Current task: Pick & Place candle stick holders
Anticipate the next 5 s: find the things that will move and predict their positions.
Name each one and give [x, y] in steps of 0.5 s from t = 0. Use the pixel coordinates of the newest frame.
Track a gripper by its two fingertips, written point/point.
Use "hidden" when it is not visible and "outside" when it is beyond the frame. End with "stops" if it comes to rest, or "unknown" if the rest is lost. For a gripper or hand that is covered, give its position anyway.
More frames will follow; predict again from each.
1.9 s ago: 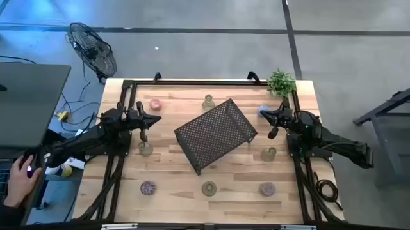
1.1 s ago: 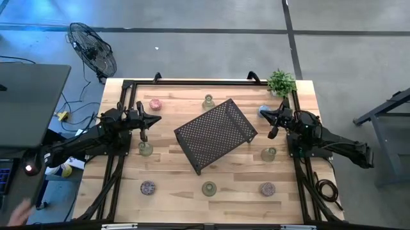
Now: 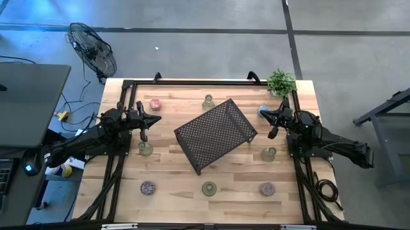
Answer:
robot's left gripper: [161, 118]/[161, 118] [156, 105]/[156, 105] [160, 112]/[160, 112] [160, 110]/[160, 110] [160, 110]/[160, 110] [163, 117]/[163, 117] [162, 115]/[162, 115] stops
robot's right gripper: [260, 111]/[260, 111] [260, 111]/[260, 111] [262, 108]/[262, 108] [266, 100]/[266, 100] [261, 103]/[261, 103] [253, 94]/[253, 94] [255, 99]/[255, 99] [264, 107]/[267, 106] [260, 112]/[271, 108] [258, 113]/[269, 109] [258, 113]/[268, 110]

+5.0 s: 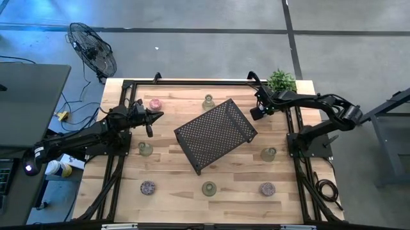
blue glass candle holder: [263, 111] hidden hidden hidden hidden [243, 129] stops
robot's left gripper: [164, 113]/[164, 113] [164, 113]/[164, 113] [164, 111]/[164, 111] [163, 111]/[163, 111] [163, 110]/[163, 110] [163, 110]/[163, 110] [163, 110]/[163, 110] [163, 110]/[163, 110] [171, 108]/[171, 108] [169, 99]/[169, 99] [169, 100]/[169, 100]
robot's right gripper: [258, 113]/[268, 110] [265, 107]/[275, 103] [253, 122]/[262, 114] [244, 136]/[251, 126] [240, 135]/[248, 124] [244, 138]/[250, 126] [254, 140]/[260, 129] [254, 115]/[255, 115] [251, 96]/[251, 96] [238, 82]/[238, 82] [216, 88]/[219, 85]

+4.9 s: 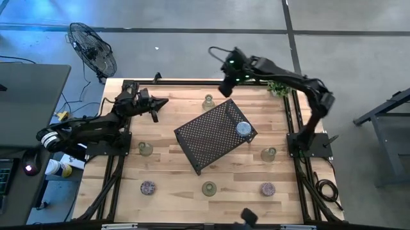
robot's right gripper: [221, 84]/[222, 83] [206, 99]/[212, 91] [204, 99]/[211, 90] [205, 101]/[211, 93] [205, 102]/[209, 97] [205, 97]/[209, 92] [215, 87]/[220, 82] [226, 101]/[231, 95] [227, 106]/[231, 100] stops

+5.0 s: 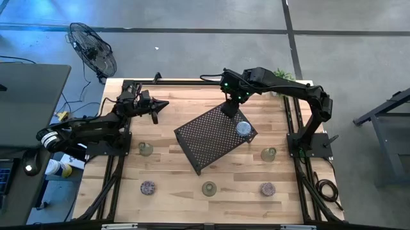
robot's left gripper: [169, 102]/[169, 102] [169, 102]/[169, 102] [169, 102]/[169, 102] [169, 102]/[169, 102] [174, 104]/[174, 104] [165, 117]/[165, 117] [147, 138]/[149, 140] [136, 139]/[147, 147] [137, 141]/[148, 149] [140, 144]/[149, 150] [140, 145]/[145, 149]
robot's right gripper: [229, 106]/[233, 100] [228, 107]/[233, 100] [230, 106]/[235, 97] [235, 105]/[236, 103] [243, 105]/[243, 105] [247, 106]/[247, 106] [246, 108]/[246, 108] stops

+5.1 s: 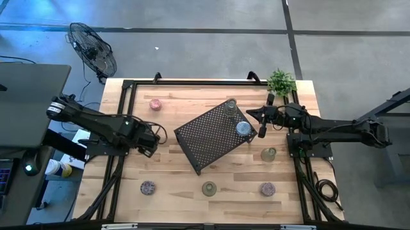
green glass candlestick holder: hidden [161, 119] [198, 109] [206, 111] [213, 113] stops
robot's left gripper: [138, 142]/[144, 146] [154, 114]/[160, 119] [193, 101]/[195, 107] [208, 103]/[210, 110] [211, 105]/[212, 111] [211, 106]/[213, 113] [212, 106]/[213, 113] [212, 106]/[213, 113] [209, 100]/[209, 101] [212, 102]/[212, 102] [214, 105]/[214, 105]

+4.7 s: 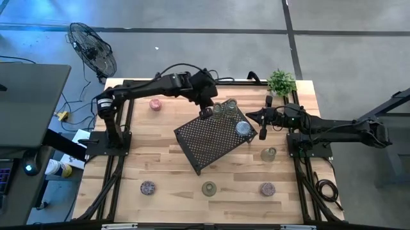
robot's left gripper: [213, 104]/[213, 104] [214, 106]/[214, 106] [206, 102]/[206, 103] [178, 106]/[178, 106] [159, 105]/[159, 105] [159, 125]/[159, 125] [154, 109]/[154, 109] [153, 102]/[160, 106] [153, 98]/[162, 103] stops

